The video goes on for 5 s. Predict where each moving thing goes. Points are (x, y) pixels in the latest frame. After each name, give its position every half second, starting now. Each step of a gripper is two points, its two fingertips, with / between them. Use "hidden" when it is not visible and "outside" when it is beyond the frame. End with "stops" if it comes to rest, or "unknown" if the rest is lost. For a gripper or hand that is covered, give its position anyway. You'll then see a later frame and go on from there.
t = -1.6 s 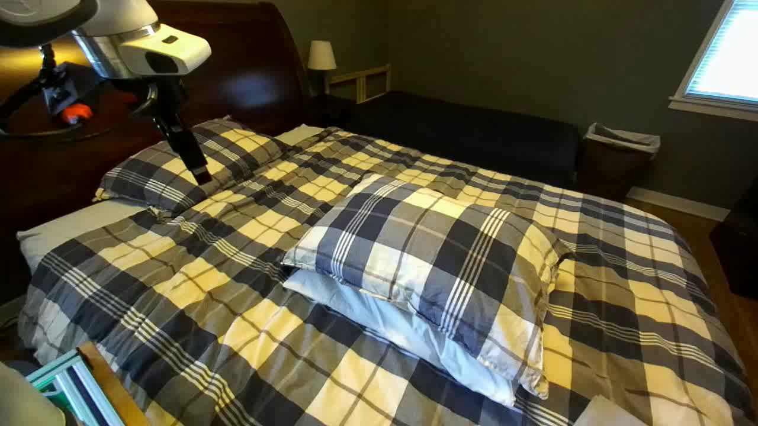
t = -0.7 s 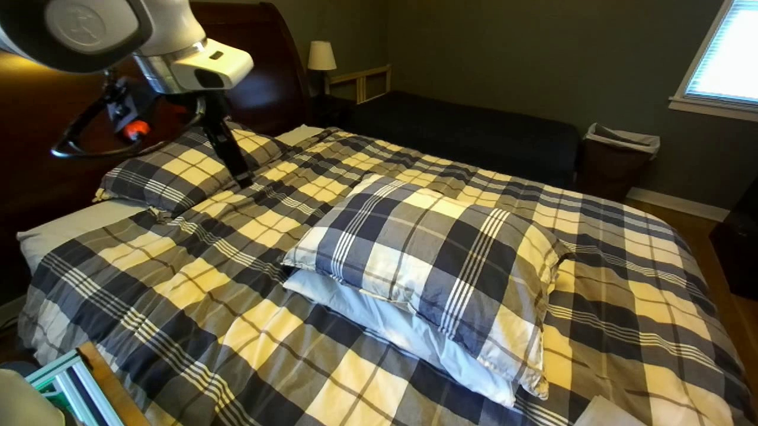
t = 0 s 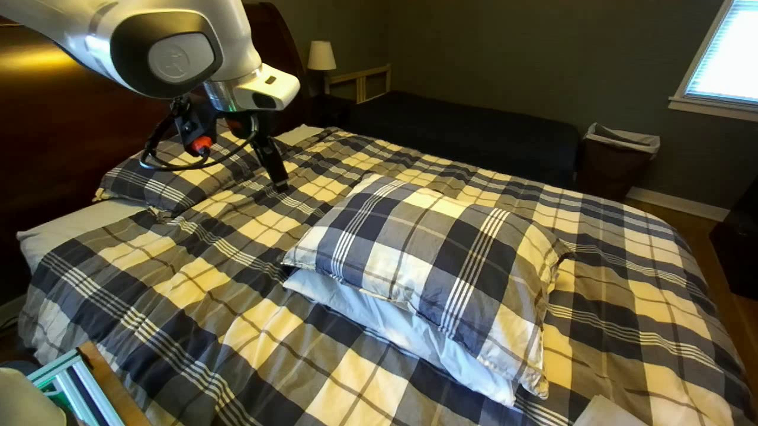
gripper: (285, 191)/(270, 167) (285, 190)/(269, 166) (343, 193)/(319, 173) (402, 197)/(371, 183) (419, 205)/(388, 192) (422, 212)/(393, 200) (429, 226)/(401, 215) (434, 235)/(409, 224) (429, 238)/(419, 234) (426, 237)/(426, 237) (430, 224)/(430, 224)

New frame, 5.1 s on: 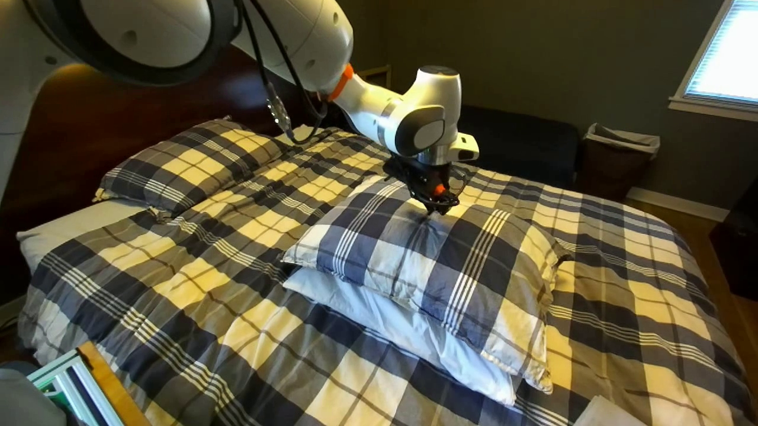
gripper: (432, 217)/(432, 217) (431, 209)/(428, 208) (434, 217)/(416, 208) (438, 227)/(411, 216) (440, 237)/(413, 226) (440, 243)/(415, 232) (430, 239)/(419, 234) (422, 232)/(422, 232) (420, 217)/(420, 217) (416, 216)/(415, 215) (380, 239)/(366, 227)

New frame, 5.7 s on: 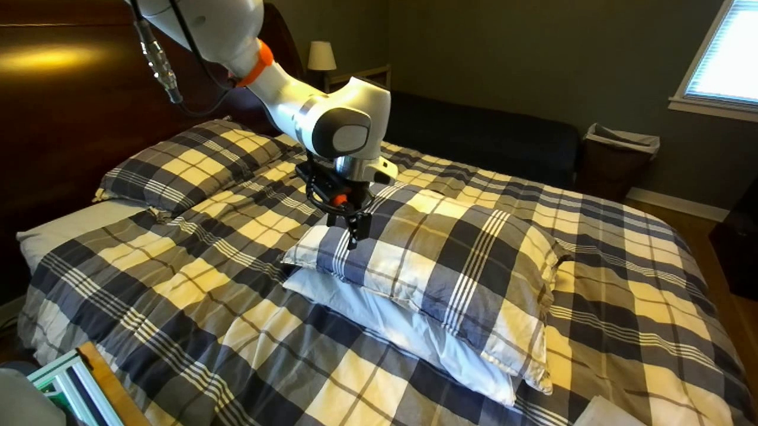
plaid pillow: (434, 267) (434, 267) (434, 267) (434, 267) (434, 267) (434, 267) (434, 267) (433, 268) (432, 271) (427, 280) (422, 289)
gripper: (352, 248)/(332, 227) (319, 246)/(298, 228) (310, 252)/(292, 235) (309, 257)/(295, 240) (315, 254)/(301, 237) (316, 258)/(306, 246) (314, 256)/(312, 254) (310, 258)/(308, 257) (305, 271)/(303, 270) (298, 296)/(296, 295) (279, 322)/(276, 321)

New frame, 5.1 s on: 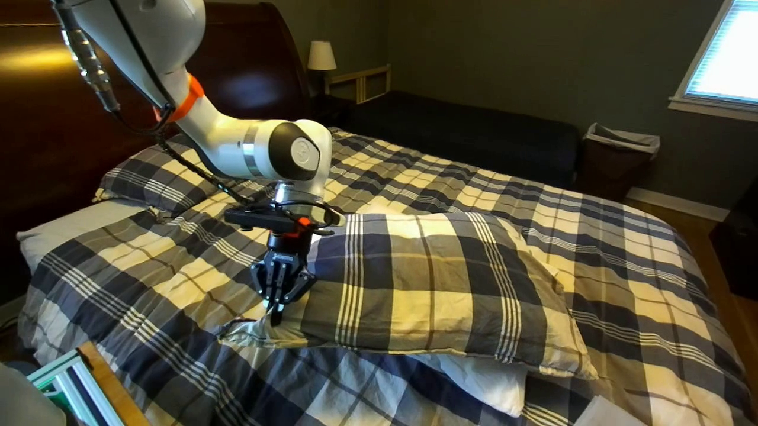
plaid pillow: (422, 290) (404, 294) (390, 298) (375, 304) (367, 309) (371, 322) stops
gripper: (276, 324)/(273, 323) (252, 318)/(250, 317) (237, 311)/(235, 309) (215, 307)/(214, 306) (195, 312)/(195, 310) (248, 296)/(246, 285) (334, 270)/(319, 252) (345, 266)/(328, 248) (395, 264)/(380, 240) (438, 258)/(422, 231) (444, 247)/(427, 224)

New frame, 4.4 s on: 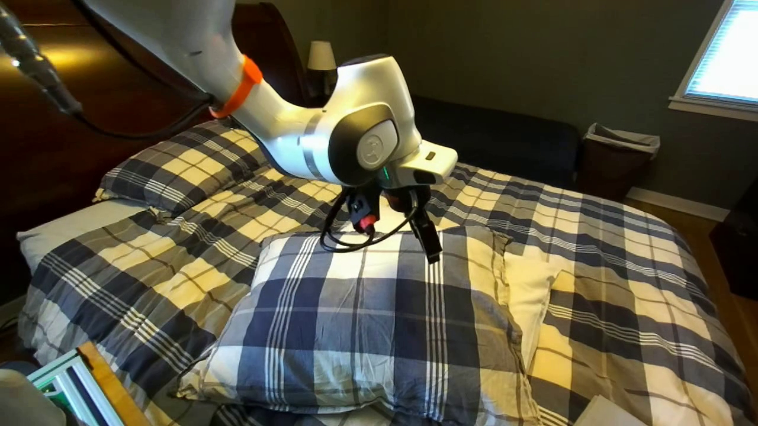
plaid pillow: (373, 325) (373, 325) (373, 325) (373, 326) (374, 327) (374, 325) (374, 323) (374, 324) (374, 325) (377, 337) (381, 351)
gripper: (434, 261)/(418, 234) (445, 249)/(428, 225) (446, 245)/(429, 226) (447, 254)/(431, 238) (449, 255)/(442, 249) (452, 248)/(451, 247) (450, 248)/(449, 247) (433, 241)/(433, 240) (412, 251)/(412, 251) (408, 277)/(408, 277) (423, 300)/(422, 300)

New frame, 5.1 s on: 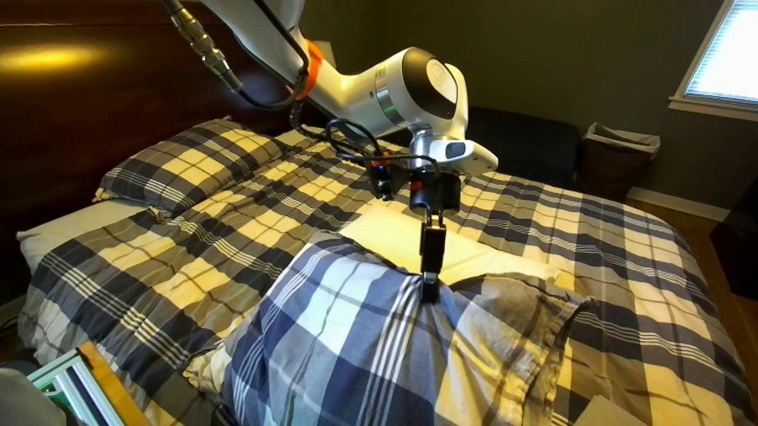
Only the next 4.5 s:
gripper: (432, 303)/(432, 302) (465, 293)/(463, 292) (457, 255)/(444, 243) (440, 228)/(421, 207) (432, 232)/(413, 212) (422, 228)/(402, 210) (384, 224)/(362, 212) (364, 225)/(340, 219) (356, 230)/(333, 227) (351, 232)/(329, 232)

